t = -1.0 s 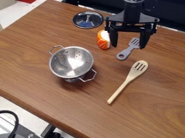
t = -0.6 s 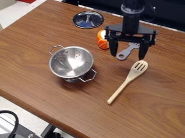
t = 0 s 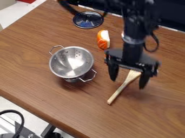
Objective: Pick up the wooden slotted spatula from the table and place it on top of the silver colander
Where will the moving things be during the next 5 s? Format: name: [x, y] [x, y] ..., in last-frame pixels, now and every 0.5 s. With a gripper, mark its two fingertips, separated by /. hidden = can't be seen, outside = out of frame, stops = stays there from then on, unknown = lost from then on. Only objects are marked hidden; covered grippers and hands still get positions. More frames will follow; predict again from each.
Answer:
wooden slotted spatula: [129, 80] [129, 80] [129, 80] [129, 80] [129, 80] [128, 80] [128, 78] [129, 76] [129, 73] [103, 65] [77, 57]
black robot gripper: [113, 81]/[141, 89] [117, 88]/[144, 97] [114, 84]/[141, 93] [112, 81]/[137, 90] [114, 83]/[133, 90] [116, 86]/[128, 90] [118, 86]/[125, 89] [119, 83]/[127, 85] [121, 80]/[128, 82] [93, 72]/[100, 74] [65, 65]/[71, 67]

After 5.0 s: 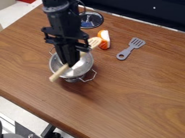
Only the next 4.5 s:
wooden slotted spatula: [77, 57] [72, 59] [66, 62] [65, 61] [69, 60] [75, 62] stops
black robot gripper: [65, 65]/[71, 67] [60, 67]/[65, 69] [54, 69]/[59, 71] [53, 69]/[59, 71] [58, 68]/[64, 70] [64, 70]/[71, 73] [63, 67]/[76, 71] [64, 57]/[80, 61] [65, 48]/[84, 51] [65, 40]/[87, 43]

